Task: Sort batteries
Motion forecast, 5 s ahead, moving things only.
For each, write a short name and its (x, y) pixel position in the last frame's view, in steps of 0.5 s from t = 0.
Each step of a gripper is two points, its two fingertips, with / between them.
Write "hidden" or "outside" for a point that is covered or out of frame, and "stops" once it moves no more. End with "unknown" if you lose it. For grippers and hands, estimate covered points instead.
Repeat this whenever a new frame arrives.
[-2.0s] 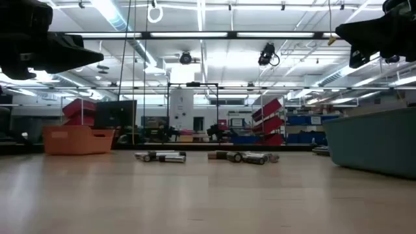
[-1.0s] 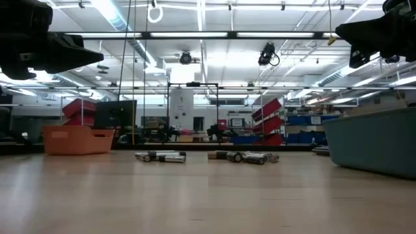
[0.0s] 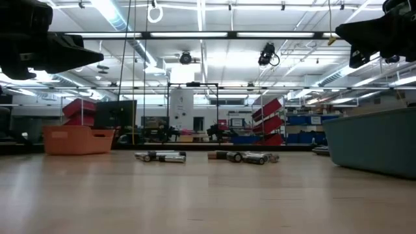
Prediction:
robot's left gripper: (101, 58)/(101, 58) (100, 52)/(100, 52) (92, 8)/(92, 8) (102, 21)/(102, 21) (109, 9)/(109, 9) (134, 52)/(134, 52) (133, 63)/(133, 63) (133, 50)/(133, 50) (133, 52)/(133, 52) (133, 57)/(133, 57) (133, 60)/(133, 60)
robot's right gripper: (337, 31)/(336, 32) (337, 31)/(336, 32) (337, 24)/(337, 25) (341, 7)/(340, 8) outside (251, 19)/(251, 19) (214, 59)/(215, 60) (201, 115)/(203, 114) (217, 137)/(219, 135) (210, 145)/(212, 142) (212, 160)/(214, 156)

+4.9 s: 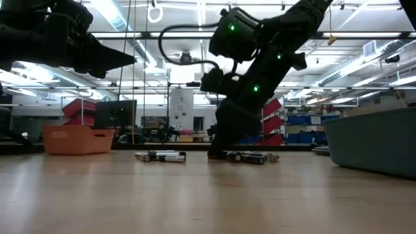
black and copper AA battery: (218, 156) (220, 156) (222, 156) (218, 116) (304, 58) (379, 93) hidden hidden hidden hidden hidden
black and copper AAA battery: (272, 159) (272, 159) (276, 159) (286, 159) (292, 159) stops
robot's left gripper: (133, 60)/(133, 60) (133, 60)/(133, 60) (133, 60)/(133, 60) (133, 60)/(133, 60) (134, 52)/(134, 52) (134, 40)/(134, 40) (134, 39)/(134, 39) (134, 38)/(134, 38) (135, 39)/(135, 39) (134, 47)/(134, 47) (134, 49)/(134, 49)
robot's right gripper: (212, 157)/(214, 153) (212, 161)/(214, 159) (212, 161)/(213, 160) (206, 113)/(207, 113) (294, 60)/(293, 61) (361, 97)/(358, 98) (362, 111)/(353, 114) (270, 65)/(270, 69) (211, 88)/(214, 90) (217, 130)/(222, 128) (220, 158)/(227, 155)

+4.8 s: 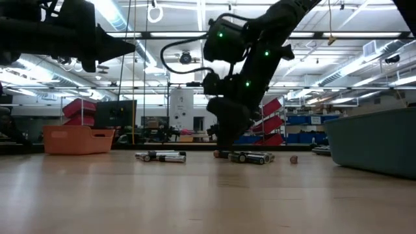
black and copper AA battery: (224, 154) (226, 136) (229, 119) (232, 101) (345, 80) hidden hidden hidden hidden hidden hidden
robot's right gripper: (219, 151)/(226, 147) (220, 160)/(225, 158) (220, 162)/(221, 162) (229, 100)/(230, 101) (341, 69)/(339, 71) (385, 117)/(381, 118) (364, 123)/(354, 124) (308, 79)/(305, 81) (259, 61)/(258, 63) (219, 79)/(221, 81) (226, 121)/(230, 123)

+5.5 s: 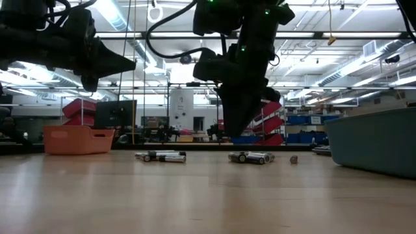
black and copper AA battery: (238, 157) (238, 157) (239, 157) (240, 157) (241, 157) (242, 157) (245, 158) (239, 128) hidden hidden hidden
black and copper AA battery: (254, 159) (254, 159) (254, 159) (255, 159) (256, 159) (257, 159) (266, 159) stops
black and copper AAA battery: (294, 159) (294, 159) (294, 159) (294, 159) (295, 159) (300, 159) (312, 160) (322, 160) (325, 161) stops
black and copper AA battery: (261, 157) (261, 157) (261, 157) (262, 157) (263, 157) (264, 157) (271, 157) stops
black AA battery: (267, 157) (267, 157) (268, 157) (268, 157) (271, 157) (283, 157) (293, 157) (297, 157) stops
black and copper AAA battery: (270, 158) (270, 158) (271, 158) (272, 158) (275, 158) (290, 159) (301, 159) (304, 159) stops
robot's left gripper: (134, 66)/(134, 66) (134, 66)/(134, 66) (135, 62)/(135, 62) (135, 47)/(135, 47) (135, 47)/(135, 47) (135, 47)/(135, 47) (135, 47)/(135, 47) (135, 50)/(135, 50) (135, 48)/(135, 48) (135, 44)/(135, 44) (135, 44)/(135, 44)
robot's right gripper: (229, 135)/(235, 135) (226, 135)/(235, 136) (226, 142)/(235, 142) (227, 143)/(237, 144) (233, 156)/(243, 156) (232, 162)/(240, 162) (233, 162)/(235, 163) (223, 129)/(225, 129) (276, 86)/(277, 86) (367, 122)/(364, 123) (369, 126)/(361, 128)

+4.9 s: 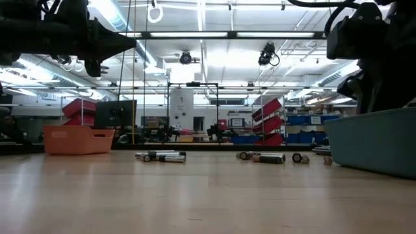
robot's right gripper: (369, 128)/(362, 130) (308, 78)/(305, 80) (271, 115)/(269, 115) (259, 140)/(253, 136) (263, 145)/(253, 139) (261, 146)/(251, 141) (258, 145)/(249, 140) (257, 145)/(248, 140) (255, 144)/(248, 140) (250, 158)/(244, 154) (249, 162)/(243, 158)

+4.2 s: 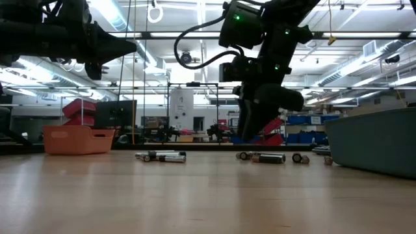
black and copper AA battery: (247, 155) (248, 155) (249, 155) (250, 155) (253, 155) stops
robot's right gripper: (245, 142)/(241, 138) (250, 162)/(244, 158) (246, 161)/(242, 158) (240, 160)/(238, 157) (237, 159)/(237, 159) (234, 132)/(234, 132) (254, 136)/(255, 136) (250, 139)/(255, 140) (251, 145)/(257, 146) stops

